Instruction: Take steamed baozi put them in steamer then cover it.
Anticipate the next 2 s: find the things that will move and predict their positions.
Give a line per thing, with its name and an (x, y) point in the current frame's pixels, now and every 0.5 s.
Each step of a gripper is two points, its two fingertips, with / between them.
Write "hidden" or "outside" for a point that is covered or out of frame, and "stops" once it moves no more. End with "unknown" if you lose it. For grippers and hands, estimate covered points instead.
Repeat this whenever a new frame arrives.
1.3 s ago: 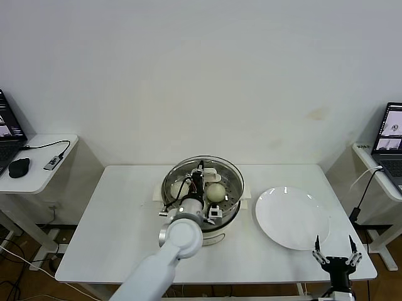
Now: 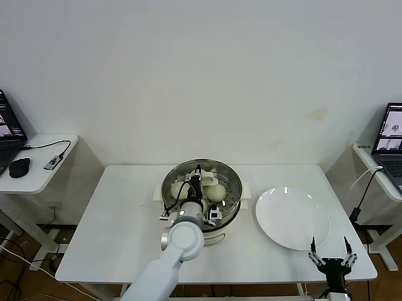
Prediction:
robot's left gripper: (200, 164)/(201, 165) (201, 162)/(202, 169) (190, 166)/(196, 185) (156, 196)/(180, 212) (130, 228)/(159, 234)
robot's right gripper: (345, 237)/(315, 236) (344, 237)/(314, 236) (343, 237)/(313, 237) (333, 234)/(304, 235) (324, 243)/(295, 246)

